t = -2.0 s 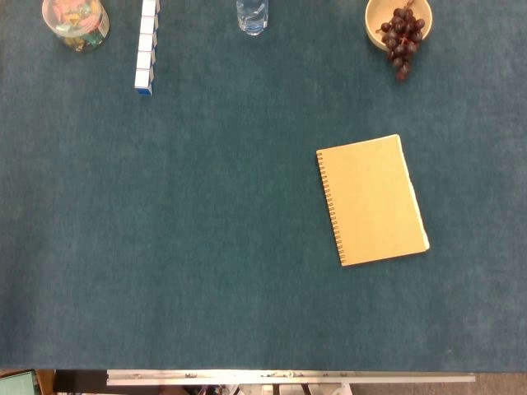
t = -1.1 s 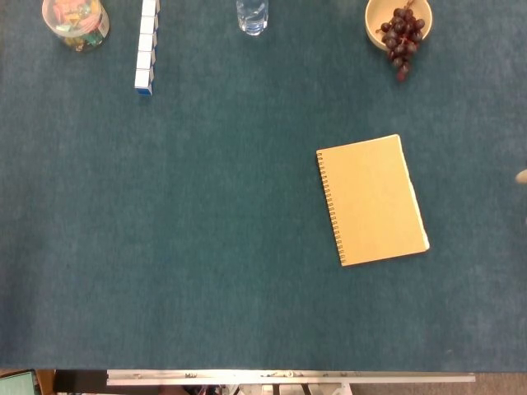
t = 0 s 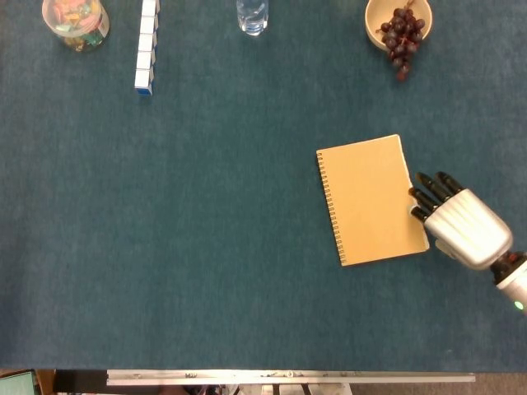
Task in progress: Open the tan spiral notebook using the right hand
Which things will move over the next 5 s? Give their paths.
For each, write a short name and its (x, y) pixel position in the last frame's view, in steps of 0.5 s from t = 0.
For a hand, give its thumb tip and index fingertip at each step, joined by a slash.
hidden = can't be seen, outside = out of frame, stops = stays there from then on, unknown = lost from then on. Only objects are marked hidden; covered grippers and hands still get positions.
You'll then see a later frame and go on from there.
tan spiral notebook: (372, 200) (372, 200) (366, 197) (359, 193) (357, 191) (361, 190) (382, 189) (382, 188) (423, 184) (410, 183) (387, 179)
white and black robot hand: (436, 243)/(413, 211) (427, 236)/(407, 215) (415, 230)/(395, 215) (409, 227)/(392, 216) (404, 224)/(391, 216) (410, 219)/(399, 211) (428, 205)/(420, 199) (417, 204)/(408, 197) (466, 196)/(457, 190) (432, 203)/(422, 198) (350, 214)/(340, 207)

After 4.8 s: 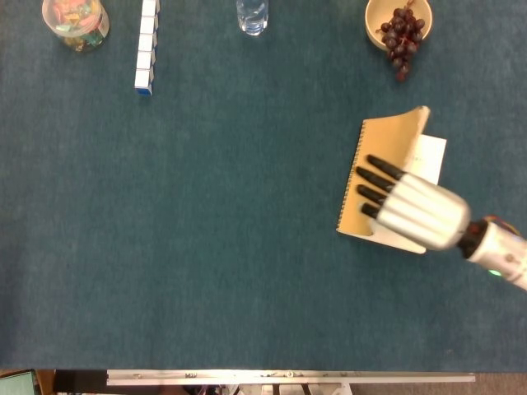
tan spiral notebook: (392, 182) (376, 174) (357, 171) (351, 173) stops
white and black robot hand: (372, 216)/(362, 209) (307, 210)/(296, 204) (273, 211)/(260, 207) (263, 219)/(249, 216) (272, 207)/(234, 181) (322, 187)/(278, 149) (320, 187)/(283, 152) (298, 194)/(262, 162) (304, 189)/(264, 157) (375, 158)/(329, 115) (455, 165)/(409, 106)

